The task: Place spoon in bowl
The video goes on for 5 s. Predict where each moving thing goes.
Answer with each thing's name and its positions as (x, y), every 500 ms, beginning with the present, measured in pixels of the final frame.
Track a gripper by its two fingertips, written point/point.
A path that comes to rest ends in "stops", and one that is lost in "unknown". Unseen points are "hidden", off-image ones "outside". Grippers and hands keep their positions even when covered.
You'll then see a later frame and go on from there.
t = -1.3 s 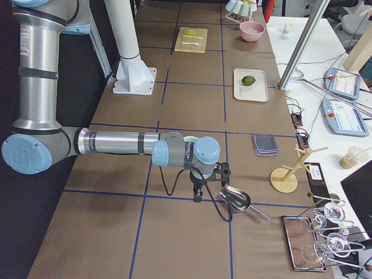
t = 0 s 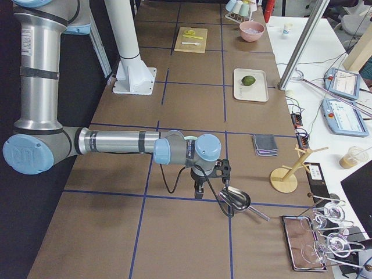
light green bowl: (190, 147) (190, 147) (190, 147) (190, 147) (190, 147) (191, 132) (192, 113) (192, 87) (194, 79) stops
robot's right gripper: (197, 174)/(197, 194) (199, 164)/(199, 183) (193, 151)/(193, 168) (190, 150)/(189, 165) (191, 153)/(190, 164) (191, 155)/(191, 156) (192, 124)/(192, 124) (190, 90)/(190, 91) (191, 83)/(191, 84) (192, 84)/(192, 84) (195, 77)/(192, 84)

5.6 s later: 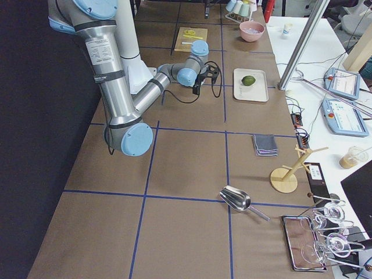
white spoon: (191, 44) (191, 44) (191, 44) (191, 44) (191, 44) (191, 44) (191, 44) (192, 44) (193, 48) (193, 57) (192, 67)
robot's left gripper: (205, 12)/(206, 17) (201, 27)/(200, 33) (197, 36)/(195, 42) (195, 39)/(193, 44) (195, 39)/(192, 44) (195, 40)/(192, 44) (194, 42)/(193, 44) (194, 42)/(193, 43) (196, 46)/(196, 47) (198, 55)/(197, 56) (195, 67)/(195, 68)
robot's right gripper: (201, 82)/(197, 94) (202, 96)/(199, 108) (203, 97)/(199, 110) (203, 97)/(200, 110) (203, 97)/(200, 110) (203, 97)/(199, 110) (203, 96)/(199, 109) (203, 96)/(199, 109) (203, 97)/(200, 110) stops

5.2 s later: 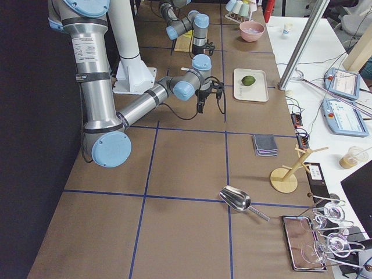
robot's left gripper: (196, 70)/(195, 71) (197, 74)/(197, 75) (197, 73)/(196, 77) (208, 55)/(206, 61) (217, 29)/(214, 34) (222, 1)/(218, 7) outside outside outside outside outside
robot's right gripper: (205, 99)/(201, 112) (205, 100)/(201, 113) (205, 99)/(201, 112) (205, 105)/(203, 118) (207, 127)/(207, 143) (204, 155)/(207, 173) (200, 172)/(205, 191) stops

